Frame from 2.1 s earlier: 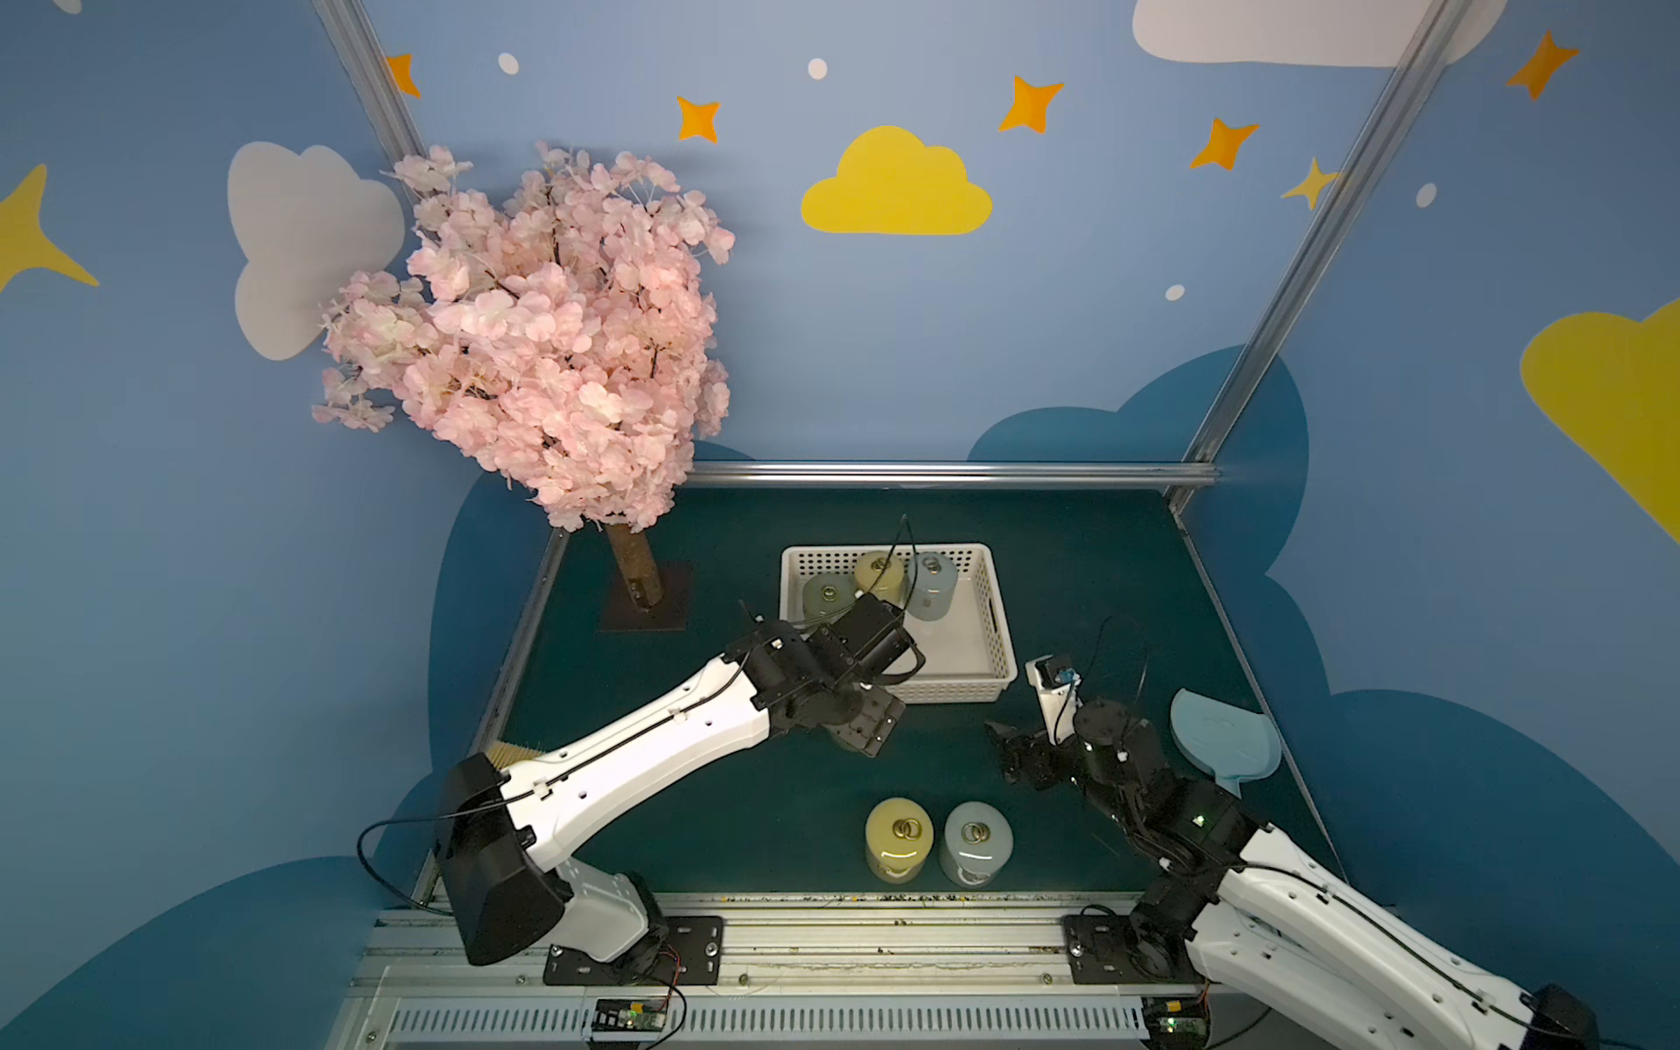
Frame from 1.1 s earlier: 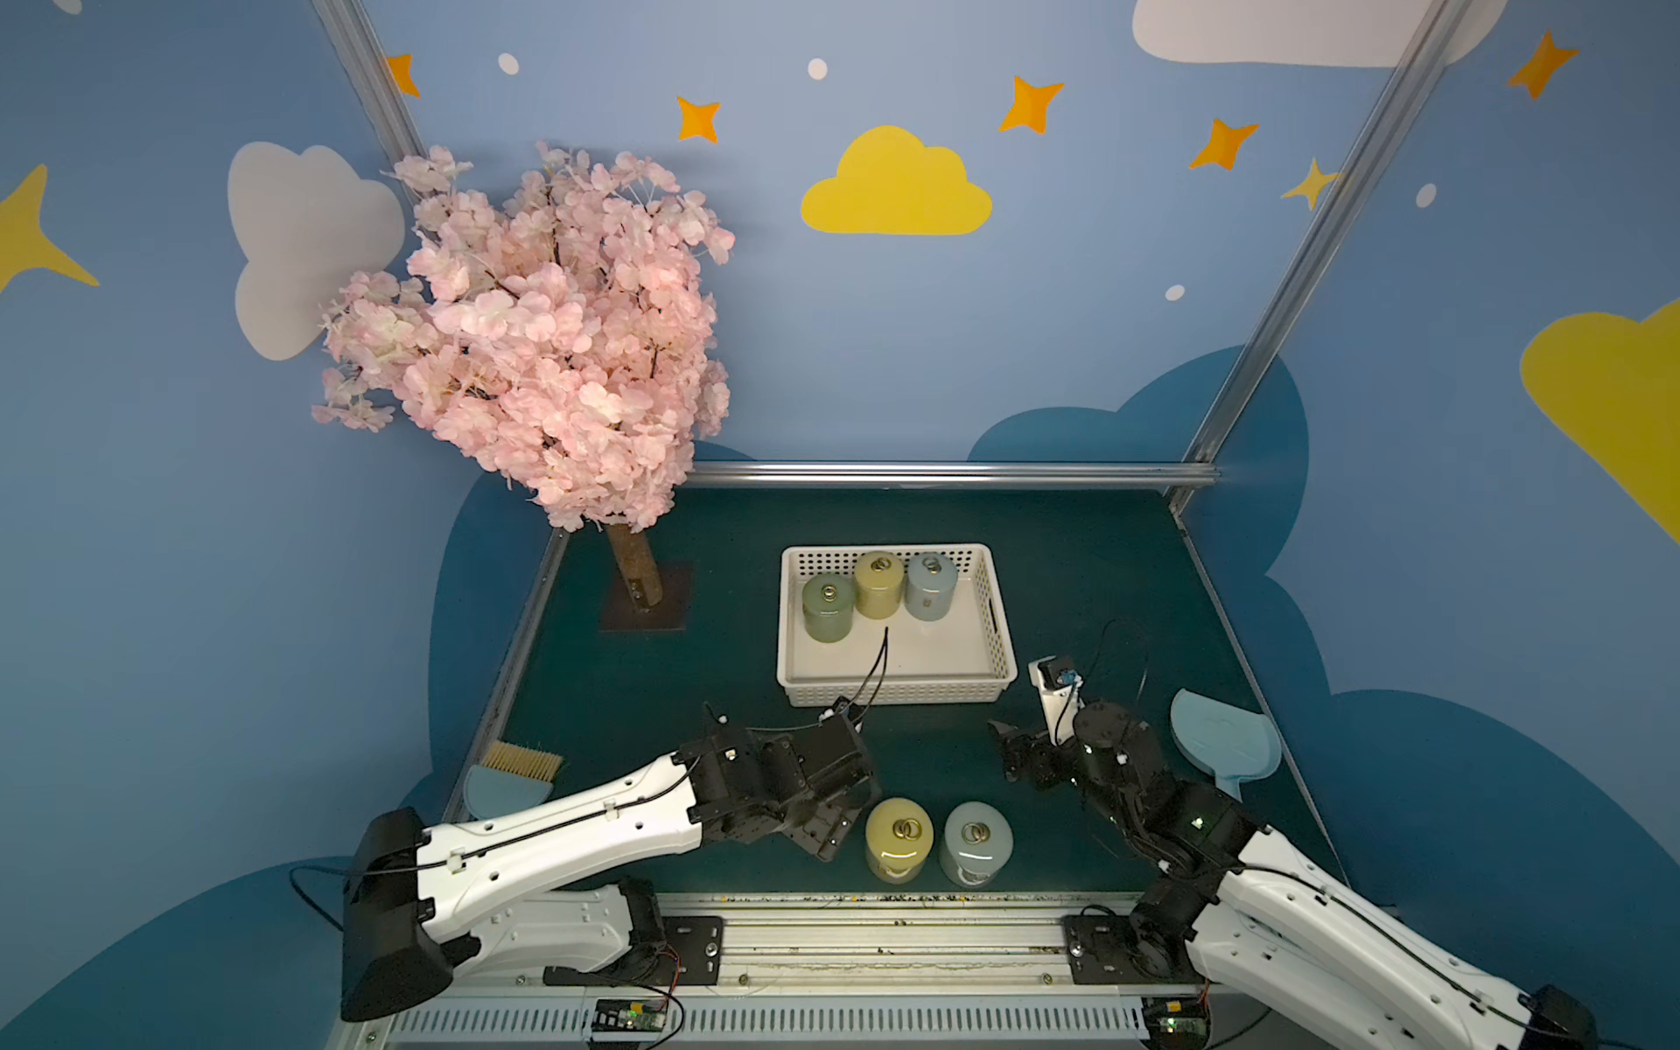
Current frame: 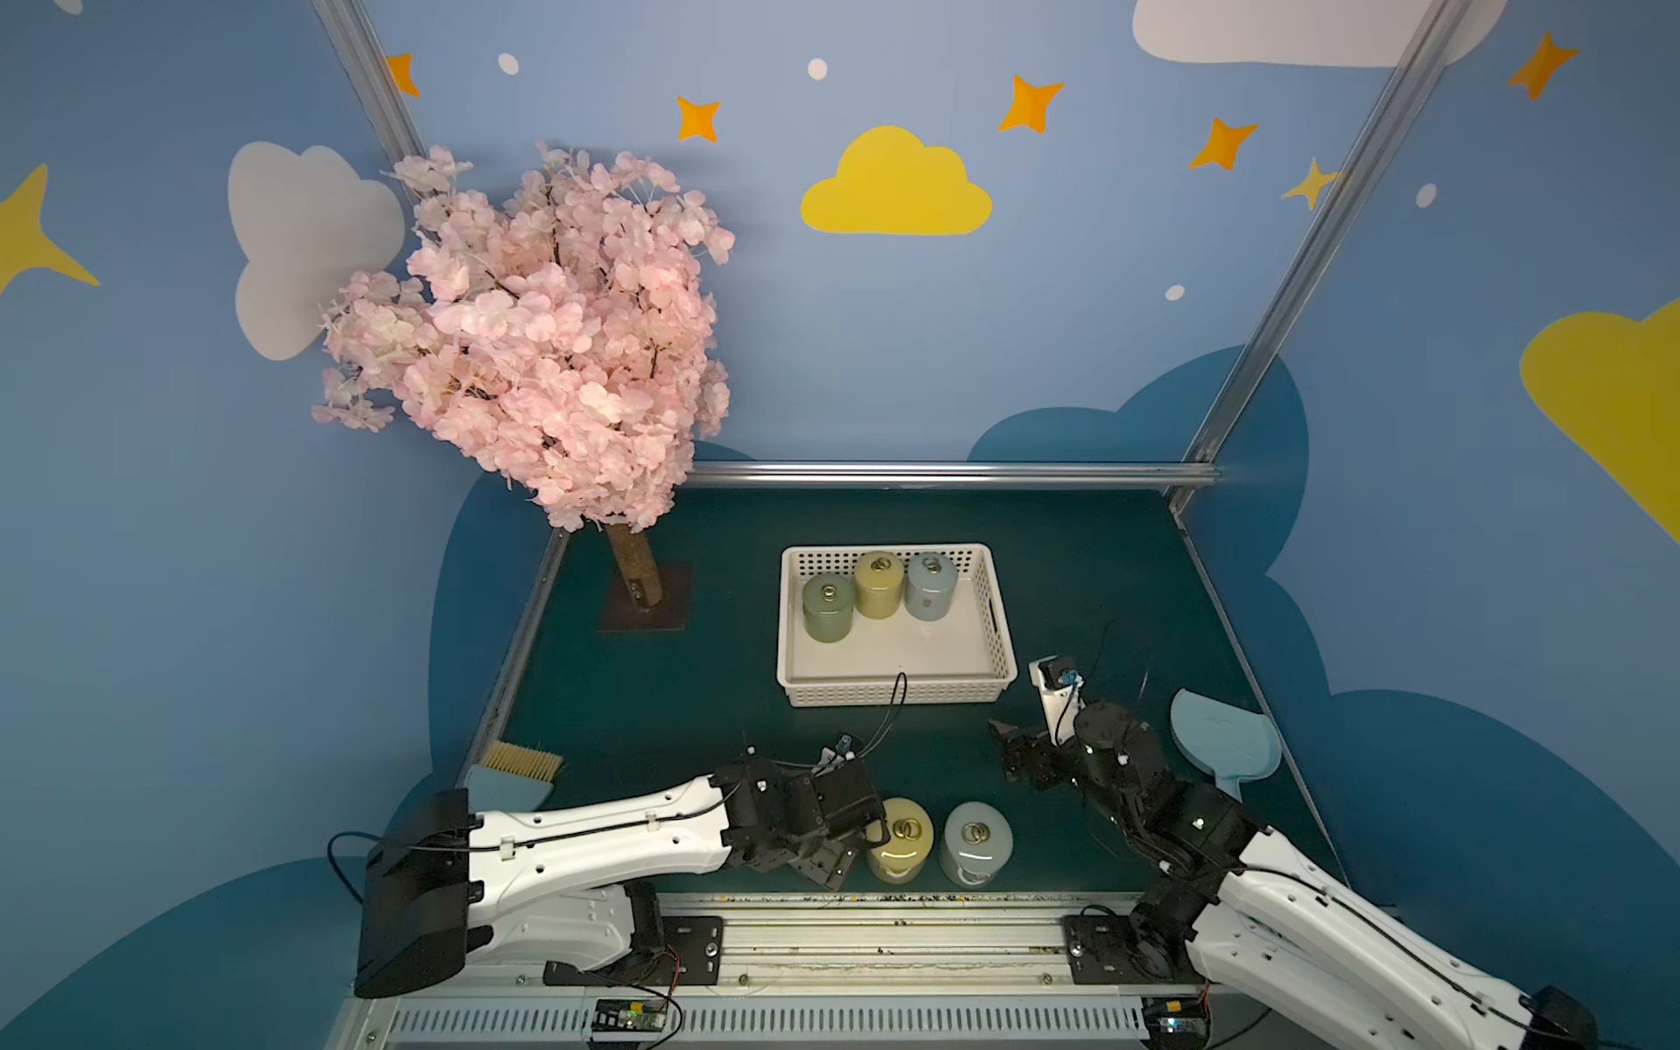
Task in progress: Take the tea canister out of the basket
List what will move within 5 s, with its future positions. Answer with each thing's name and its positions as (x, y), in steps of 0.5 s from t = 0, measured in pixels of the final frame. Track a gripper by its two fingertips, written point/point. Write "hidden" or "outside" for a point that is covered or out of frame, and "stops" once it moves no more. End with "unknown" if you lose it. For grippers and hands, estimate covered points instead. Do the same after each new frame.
robot's left gripper: (790, 816)/(841, 850) (794, 819)/(845, 853) (793, 817)/(852, 853) (781, 807)/(846, 843) (774, 760)/(842, 790) (758, 739)/(826, 765) (748, 726)/(813, 752) (743, 722)/(806, 754) stops
robot's right gripper: (994, 721)/(1055, 699) (994, 721)/(1055, 699) (993, 720)/(1054, 697) (978, 686)/(1040, 665) (974, 648)/(1033, 632) (953, 623)/(1009, 607) (933, 605)/(986, 589) (916, 594)/(967, 578) (911, 585)/(960, 570) stops

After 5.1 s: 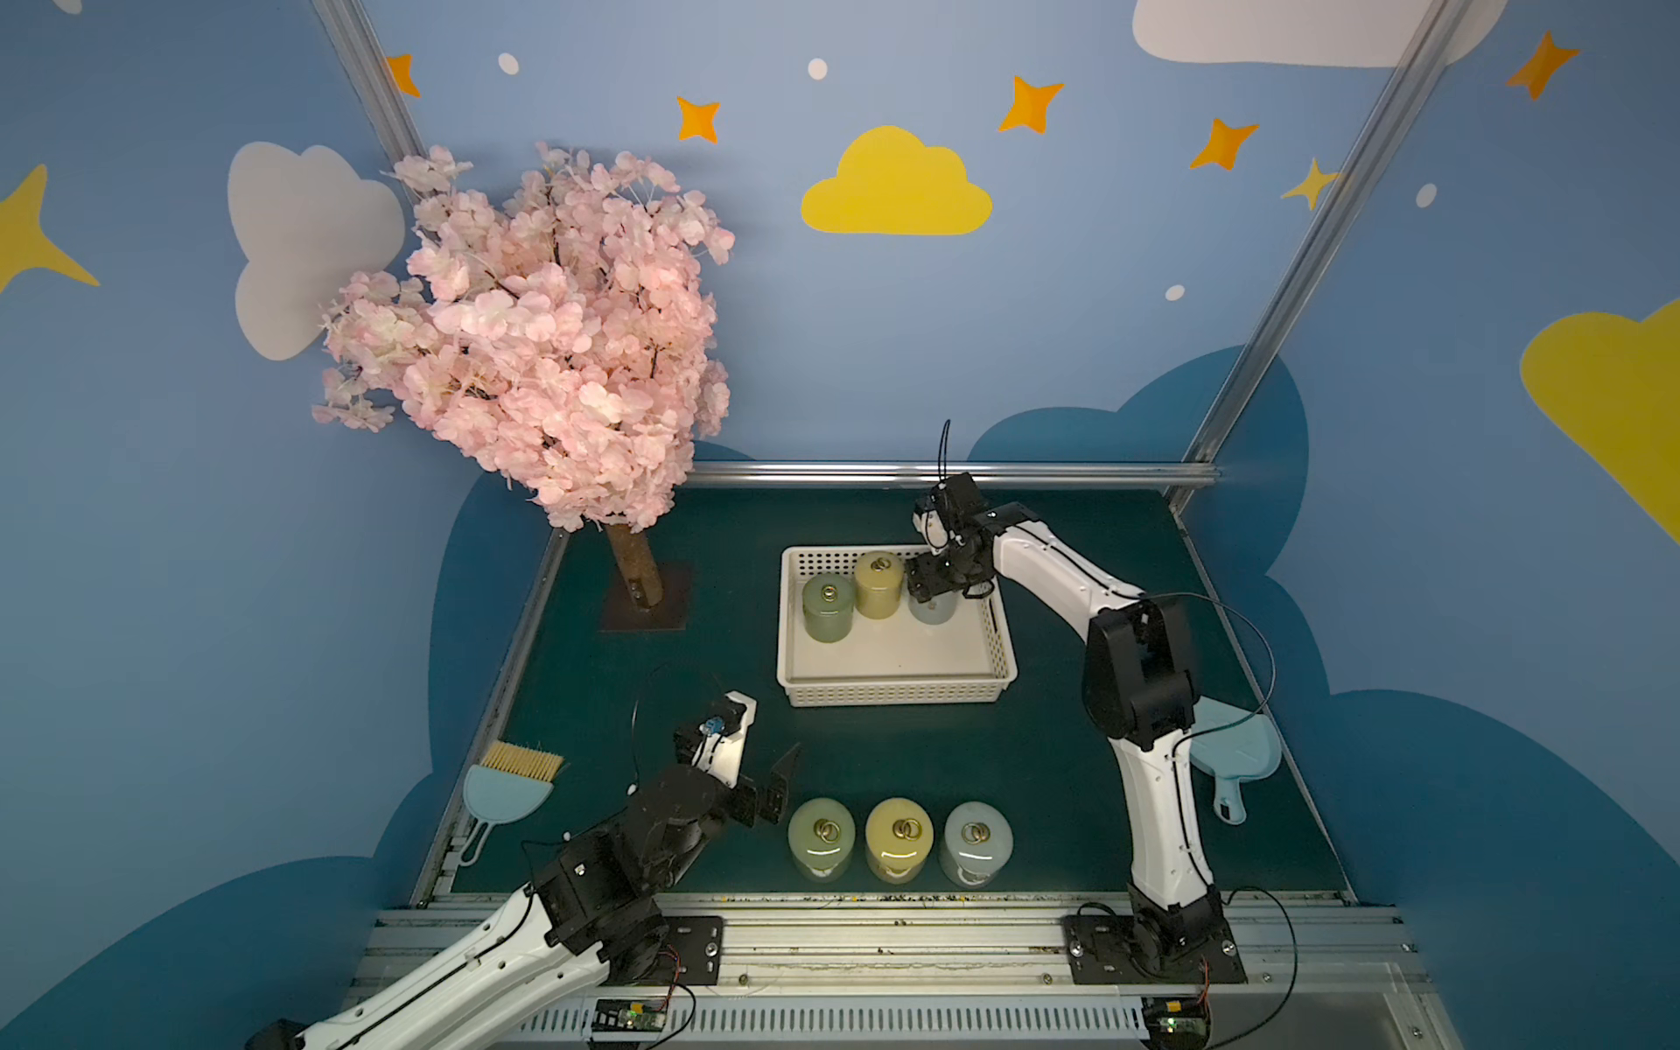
light blue tea canister: (932, 591) (942, 600) (952, 610) (965, 638) (977, 679) (975, 719) (968, 738) (966, 751) stops
robot's right gripper: (914, 587)/(954, 574) (927, 580)/(970, 565) (933, 599)/(978, 580) (946, 632)/(993, 609) (968, 677)/(1017, 655) (959, 718)/(1009, 697) (948, 731)/(997, 711) (948, 746)/(998, 728) (946, 758)/(995, 740) stops

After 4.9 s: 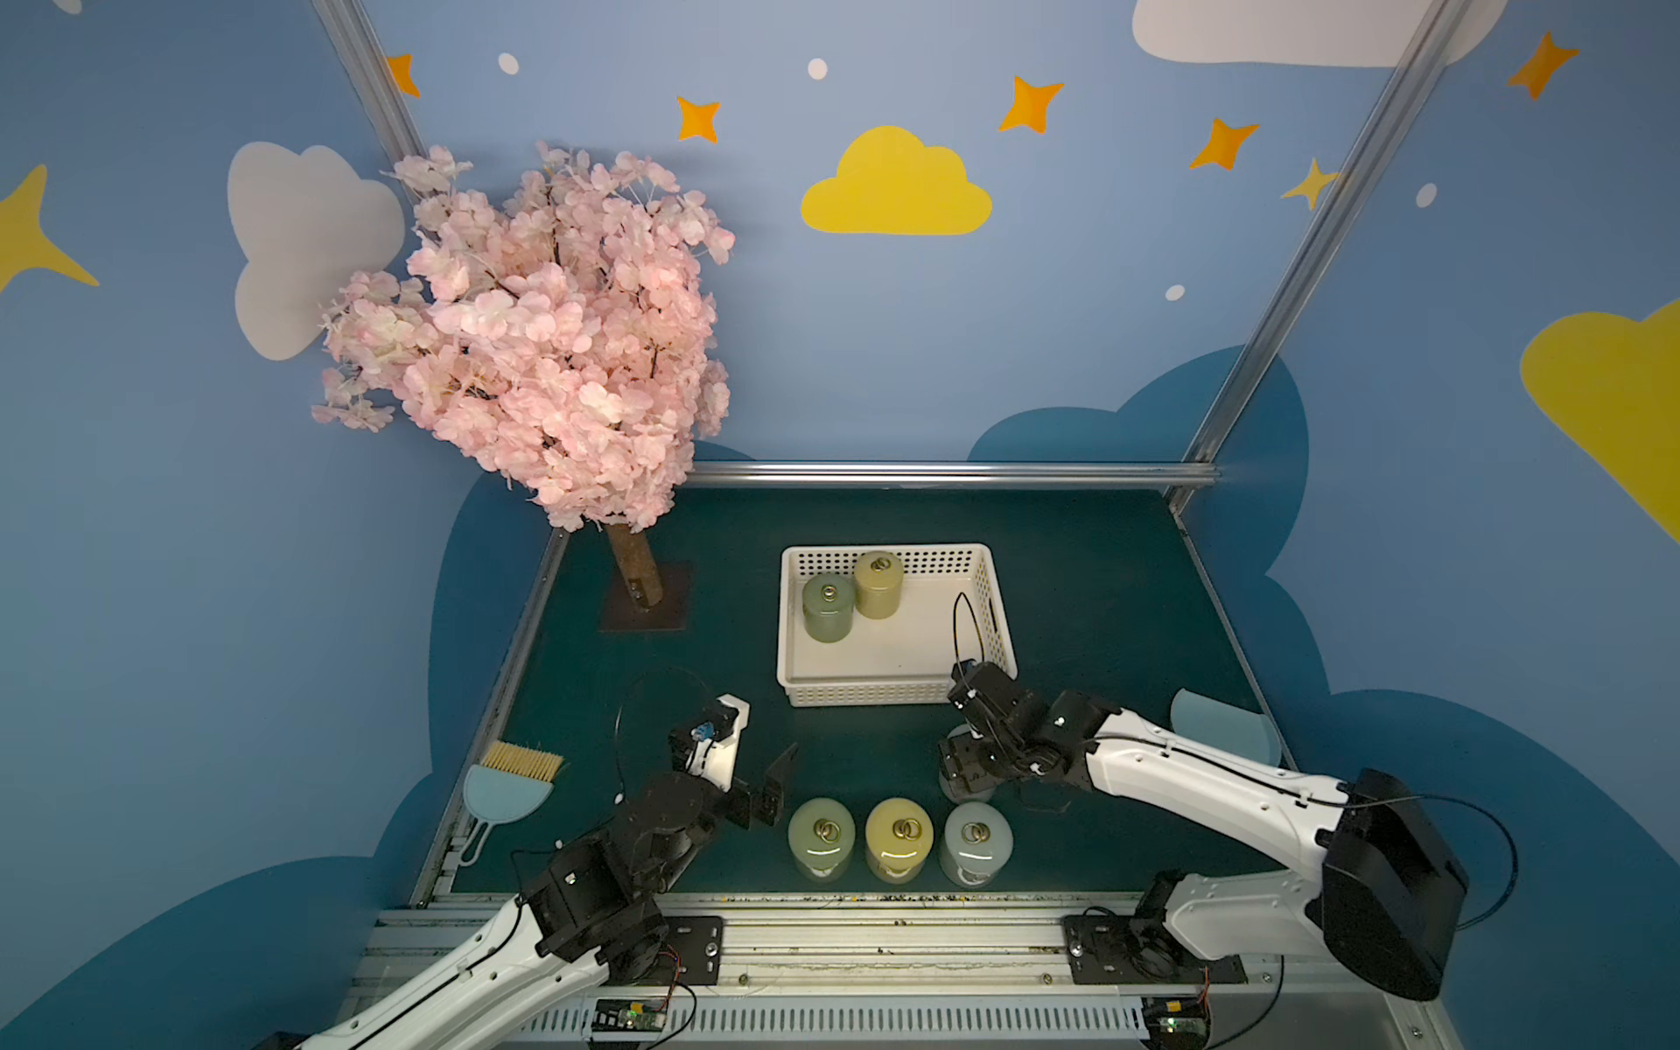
robot's left gripper: (732, 717)/(796, 749) (733, 717)/(796, 749) (741, 691)/(808, 721) (769, 628)/(835, 647) (787, 609)/(850, 620) (795, 602)/(855, 614) (799, 596)/(857, 607) stops
robot's right gripper: (945, 766)/(995, 749) (938, 767)/(998, 748) (944, 753)/(1005, 734) (965, 741)/(1027, 724) (978, 749)/(1039, 729) stops

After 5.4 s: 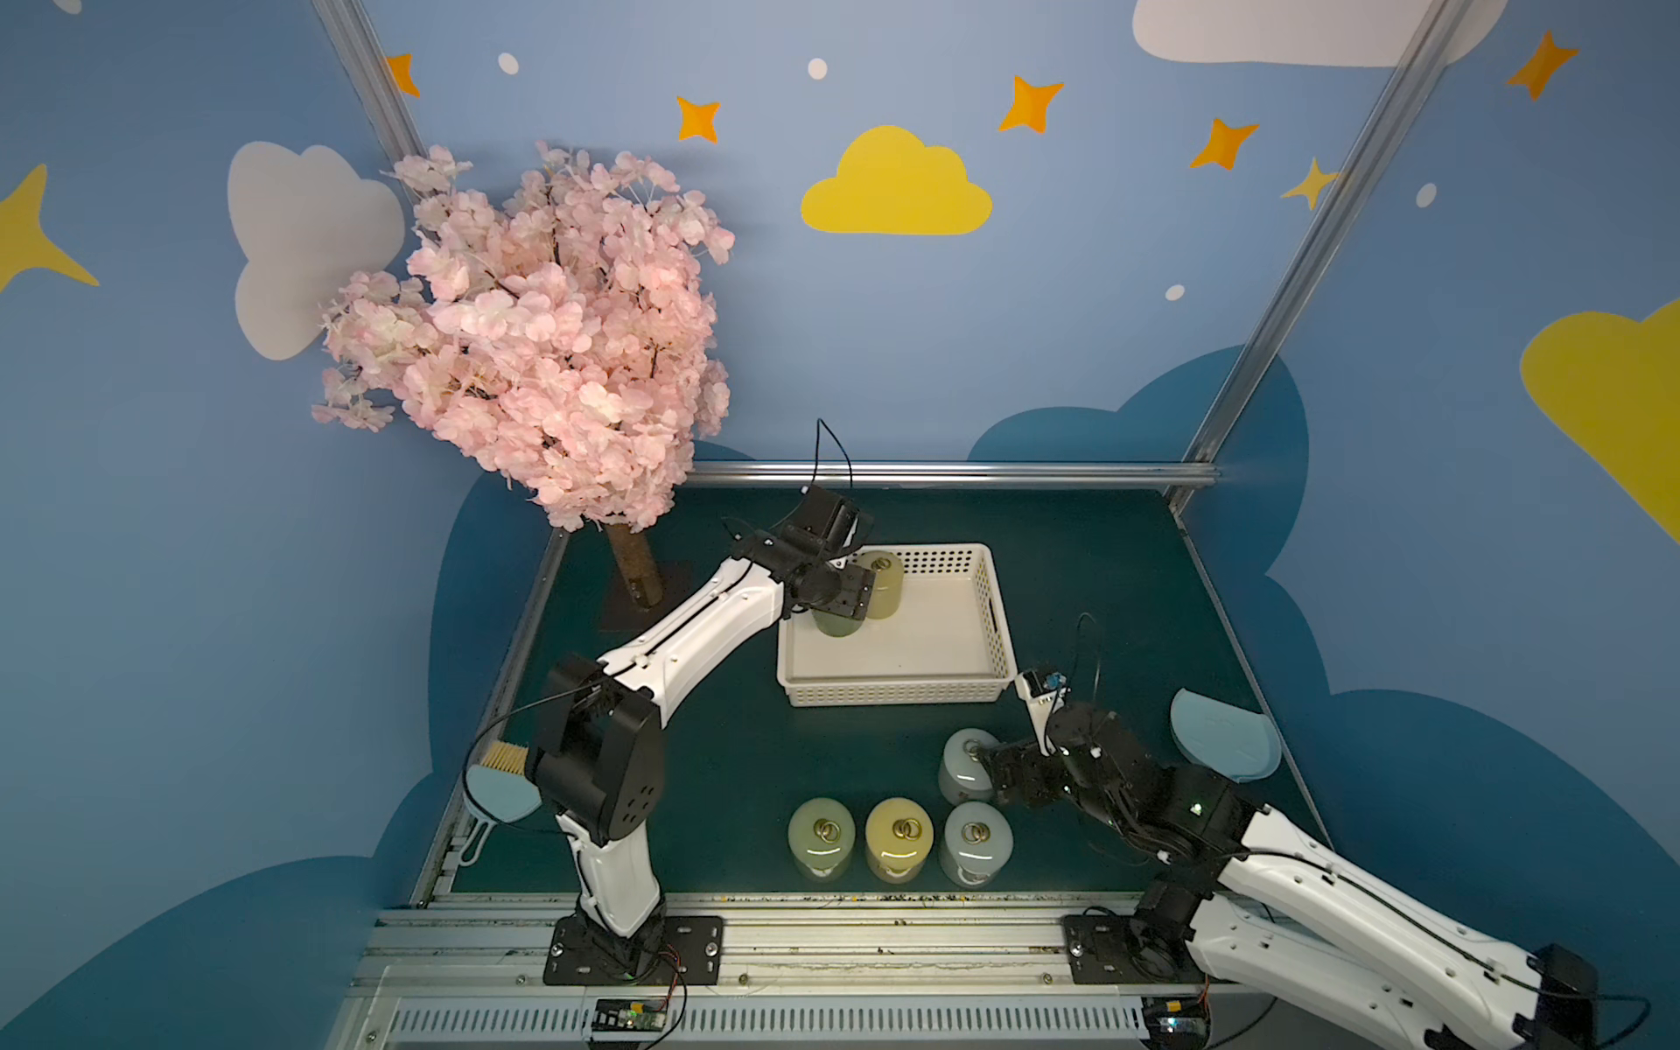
green tea canister: (837, 604) (843, 643) (857, 690) (874, 727) (888, 741) stops
robot's left gripper: (815, 583)/(863, 595) (820, 613)/(870, 632) (837, 665)/(885, 693) (861, 692)/(907, 726) (874, 710)/(918, 744) (877, 719)/(920, 753) (878, 725)/(921, 758) (877, 732)/(920, 765) (873, 727)/(928, 768) (875, 696)/(935, 736) (851, 639)/(915, 667)

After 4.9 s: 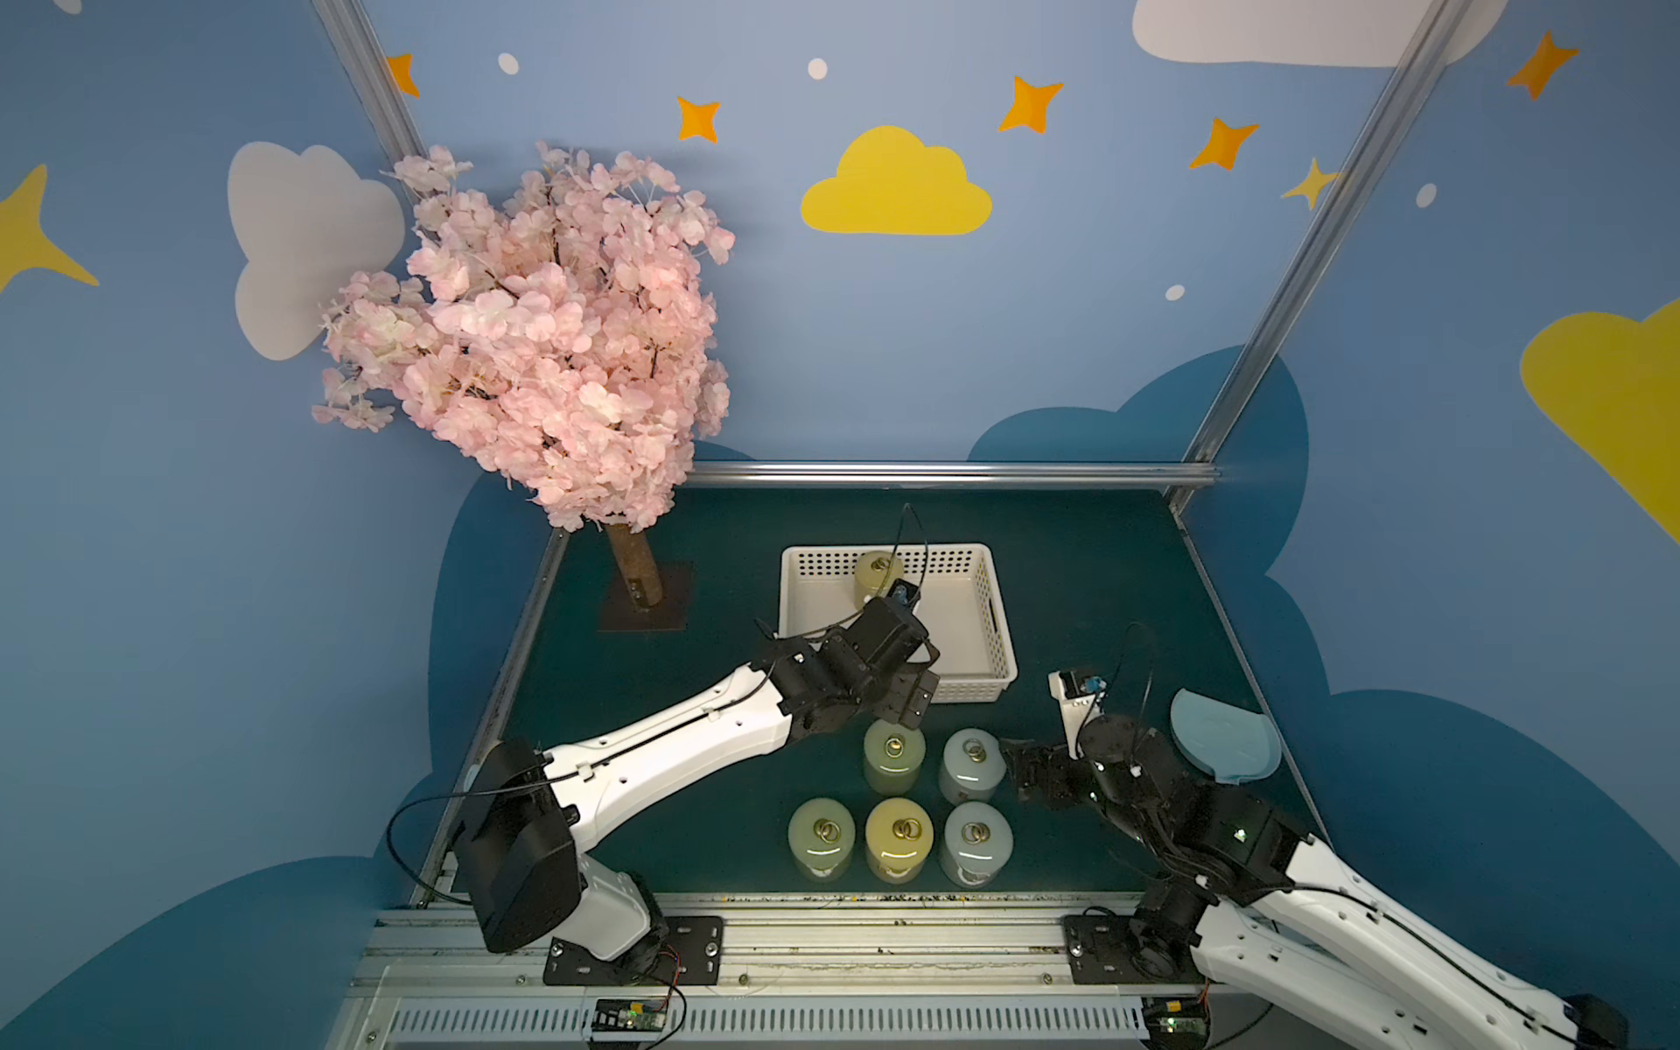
yellow tea canister: (877, 583) hidden hidden (877, 583) (877, 583) (877, 583) (876, 586) (870, 590) (864, 585) (857, 607) (850, 638)
robot's left gripper: (858, 652)/(922, 684) (836, 607)/(898, 624) (840, 581)/(898, 593) (844, 576)/(900, 587) (852, 569)/(907, 580) (857, 570)/(905, 579) (860, 570)/(903, 579) (853, 576)/(896, 587) (847, 565)/(893, 576) (840, 584)/(888, 598) (835, 606)/(885, 625)

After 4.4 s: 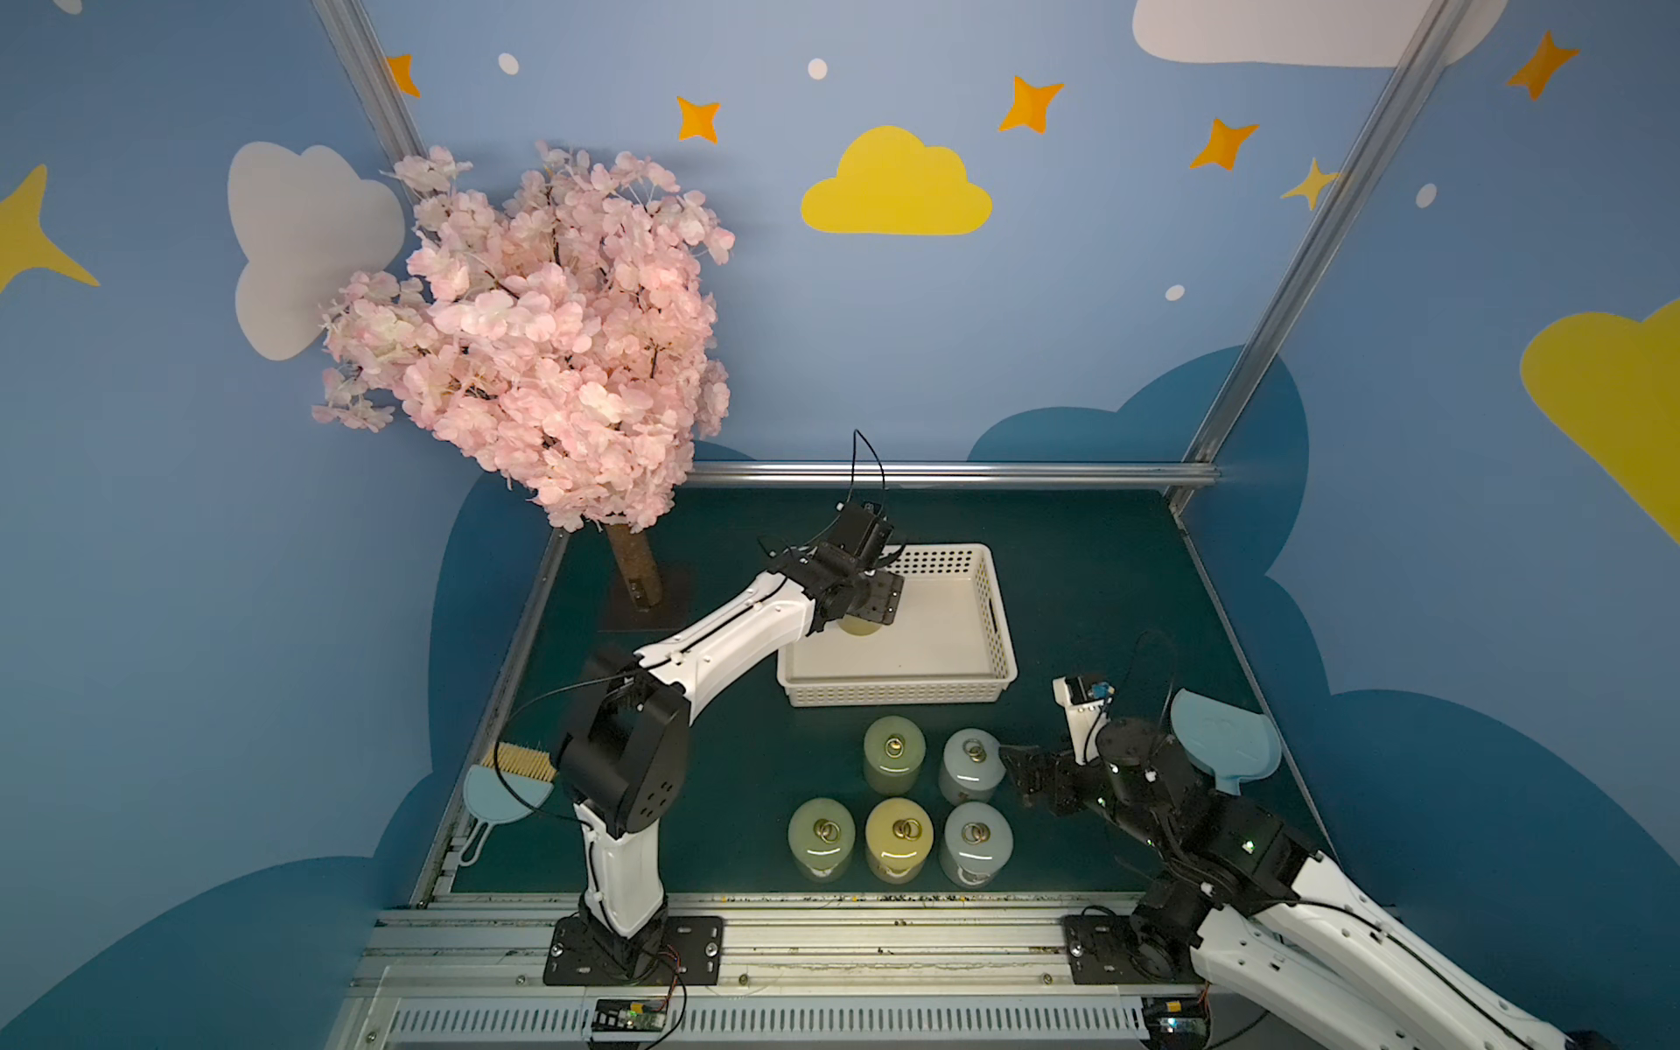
yellow tea canister: (858, 601) (853, 630) (840, 669) (818, 705) (804, 730) (809, 741) (814, 746) stops
robot's left gripper: (841, 579)/(889, 593) (835, 603)/(885, 620) (826, 638)/(877, 660) (800, 678)/(851, 701) (783, 714)/(833, 739) (791, 723)/(839, 748) (797, 725)/(845, 750) (801, 727)/(847, 752) stops

